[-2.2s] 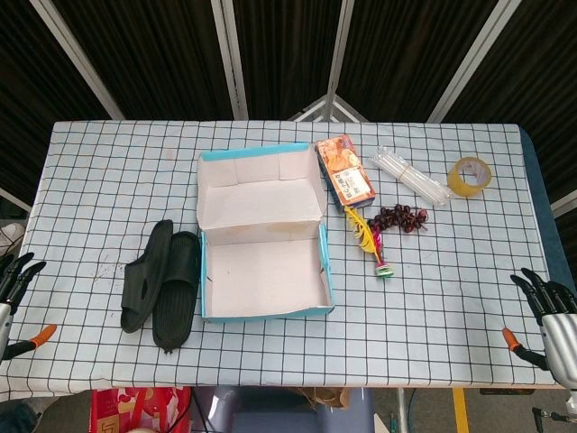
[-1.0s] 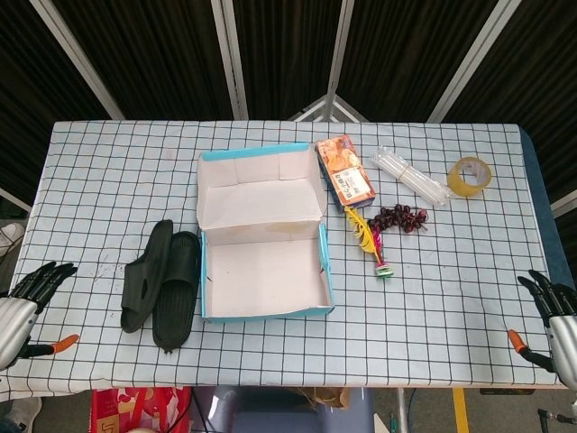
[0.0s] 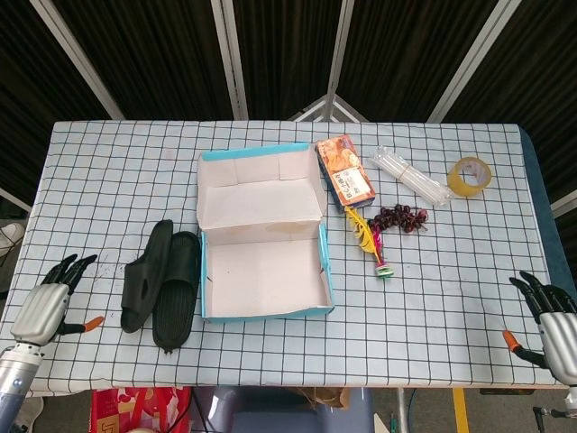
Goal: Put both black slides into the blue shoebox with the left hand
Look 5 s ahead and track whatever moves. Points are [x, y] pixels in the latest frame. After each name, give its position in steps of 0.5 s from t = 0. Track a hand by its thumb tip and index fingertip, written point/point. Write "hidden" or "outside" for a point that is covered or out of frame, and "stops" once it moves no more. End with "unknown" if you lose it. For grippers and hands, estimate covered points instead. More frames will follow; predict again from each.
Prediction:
black slide sandal: [147, 276] [147, 276] [147, 276] [147, 276] [147, 274] [141, 271] [121, 255] [91, 221] [172, 192] [194, 202] [255, 229]
left robot hand: [103, 318]/[96, 256] [120, 312]/[118, 253] [126, 312]/[127, 255] [127, 309]/[129, 256] [130, 307]/[133, 254] [131, 305]/[134, 254] [110, 293]/[113, 247] [76, 269]/[78, 228] [118, 233]/[179, 236] [151, 219]/[207, 223] [216, 238]/[265, 250]
right robot hand: [504, 331]/[510, 279] [500, 331]/[505, 280] [499, 331]/[503, 279] [498, 332]/[502, 280] [499, 332]/[502, 281] [499, 333]/[503, 281] [499, 333]/[504, 281] [500, 334]/[505, 281] [502, 335]/[508, 281] [504, 333]/[511, 281] [512, 331]/[522, 278]

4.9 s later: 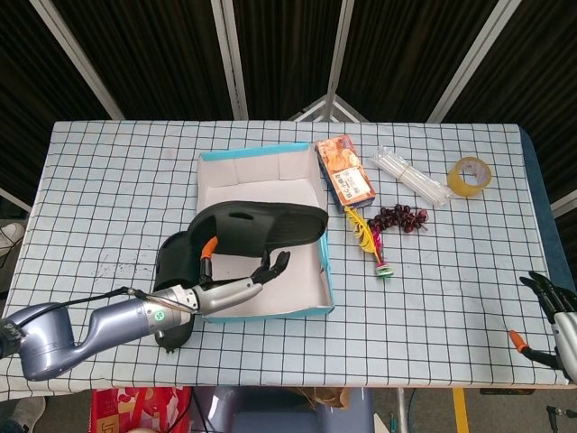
black slide sandal: [255, 229] [256, 229] [242, 235] [251, 243] [249, 245] [255, 246] [261, 251] stops
left robot hand: [215, 238]/[265, 250] [219, 239]/[267, 250] [206, 244]/[252, 253] [217, 252]/[260, 262] [219, 253]/[261, 261] [224, 255]/[266, 261] [229, 263]/[271, 266] [230, 266]/[272, 265] [227, 262]/[281, 262] [203, 262]/[256, 244] [168, 266]/[207, 217]

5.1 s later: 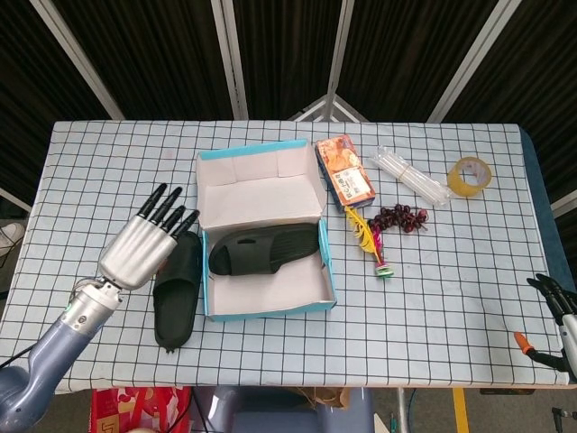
black slide sandal: [177, 290] [177, 290] [177, 290] [177, 290] [177, 290] [177, 290] [178, 290] [179, 290] [179, 290] [178, 290] [163, 284]
left robot hand: [160, 267]/[197, 212] [139, 296]/[143, 242] [153, 282]/[154, 233] [159, 281]/[163, 233] [164, 282]/[172, 235] [168, 282]/[177, 237] [171, 284]/[181, 239] [171, 286]/[184, 240] [171, 289]/[186, 239] [173, 287]/[187, 242] [163, 278]/[176, 235]

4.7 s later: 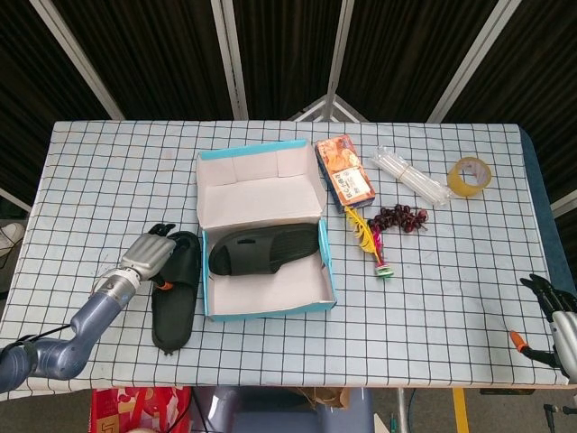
black slide sandal: [177, 290] [154, 280] [157, 219] [190, 204] [252, 242] [270, 261] [271, 272] [267, 278] [267, 284] [262, 287] [261, 288]
blue shoebox: [265, 231] [265, 231] [265, 231] [265, 231] [265, 231] [265, 231] [265, 231] [263, 232] [263, 232] [255, 235] [252, 236]
left robot hand: [172, 286]/[187, 243] [157, 273]/[169, 229] [166, 229]/[189, 193] [200, 223]/[242, 202] [263, 266]/[303, 255] [280, 283]/[319, 274] [283, 292]/[319, 284] [278, 296]/[314, 288] [278, 300]/[315, 294] [274, 302]/[311, 295] [273, 302]/[310, 295]
right robot hand: [511, 332]/[520, 280] [510, 332]/[520, 280] [512, 332]/[522, 279] [515, 332]/[525, 279] [519, 330]/[531, 278] [520, 330]/[532, 278] [522, 329]/[534, 277] stops

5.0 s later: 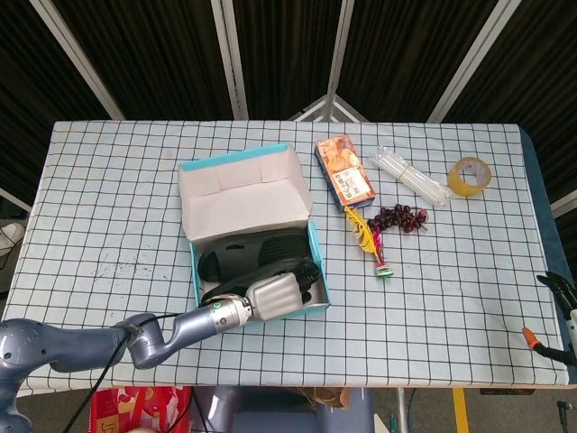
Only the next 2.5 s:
left robot hand: [273, 302]/[310, 295] [270, 301]/[308, 292] [263, 301]/[304, 288] [254, 303]/[307, 283] [244, 310]/[302, 290] [182, 296]/[214, 262]

